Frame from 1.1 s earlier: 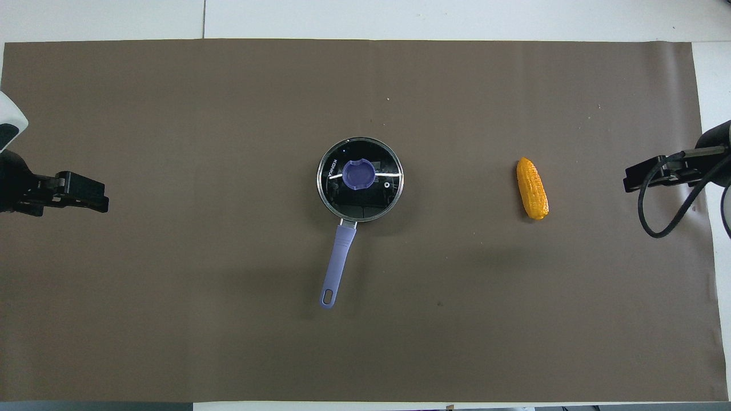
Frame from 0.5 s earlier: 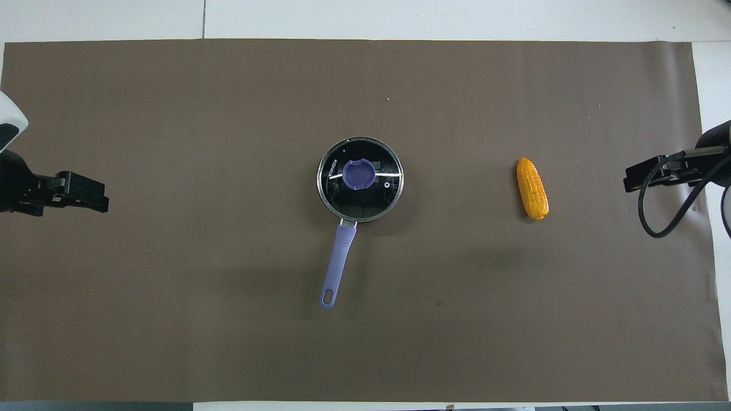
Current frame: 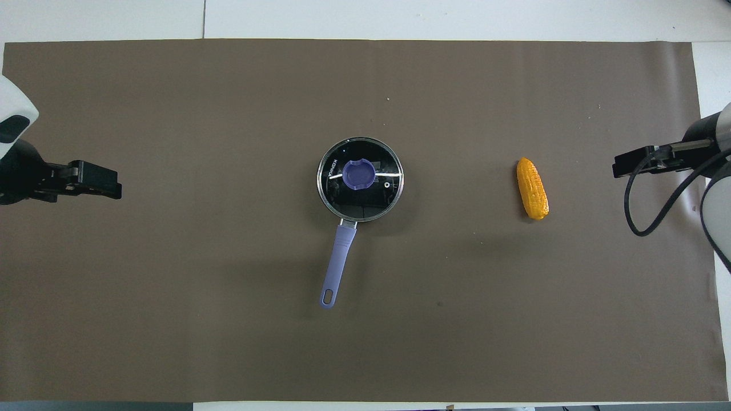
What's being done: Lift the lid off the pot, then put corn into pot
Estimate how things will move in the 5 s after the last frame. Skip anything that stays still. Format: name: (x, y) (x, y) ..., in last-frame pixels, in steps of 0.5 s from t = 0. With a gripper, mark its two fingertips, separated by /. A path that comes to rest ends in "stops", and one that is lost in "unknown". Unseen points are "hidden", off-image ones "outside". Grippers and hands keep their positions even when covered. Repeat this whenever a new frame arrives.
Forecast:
glass lid with purple knob: (360, 179) (360, 179) (360, 179) (360, 179) (360, 179) (360, 179) (360, 179) (360, 179) (359, 179) (342, 174) (201, 143)
yellow corn cob: (532, 188) (532, 188) (532, 188) (532, 188) (530, 187) (505, 176) (505, 177) (505, 177) (505, 177) (496, 172) (408, 200)
robot's left gripper: (114, 190)/(53, 194) (261, 162)/(207, 171) (358, 161)/(311, 167) (378, 167)/(332, 170) (380, 169)/(335, 171) (383, 174)/(338, 175) (381, 175)/(339, 176) (374, 177)/(343, 177) (374, 177)/(343, 178) (355, 169)/(321, 172) (218, 138)/(181, 142)
robot's right gripper: (674, 163)/(616, 169) (591, 168)/(545, 175) (560, 191)/(521, 197) (550, 195)/(519, 201) (539, 198)/(522, 201) (513, 187)/(495, 190) (514, 188)/(496, 190) (514, 188)/(496, 190) (514, 188)/(496, 190) (507, 183)/(488, 186) (412, 178)/(391, 178)

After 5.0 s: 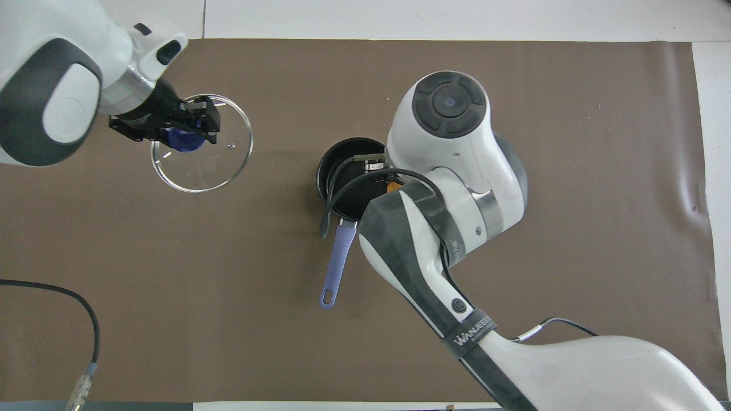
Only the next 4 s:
glass lid with purple knob: (201, 143) (105, 163) (120, 190) (128, 197) stops
yellow corn cob: (408, 200) (362, 217) (361, 210) (365, 192) (355, 194) stops
robot's left gripper: (218, 138)/(181, 142) (108, 160)/(75, 162) (123, 188)/(94, 188) (132, 195)/(103, 195) (135, 197)/(107, 196) (137, 182)/(95, 177) (94, 180)/(35, 180) (90, 209)/(30, 210) (94, 202)/(33, 204)
robot's right gripper: (412, 178)/(391, 178) (366, 192)/(347, 192) (369, 188)/(344, 187) (433, 159)/(386, 157) (583, 143)/(521, 143) (654, 186)/(592, 190) (682, 177)/(622, 182) (677, 180)/(617, 186) (681, 183)/(621, 188)

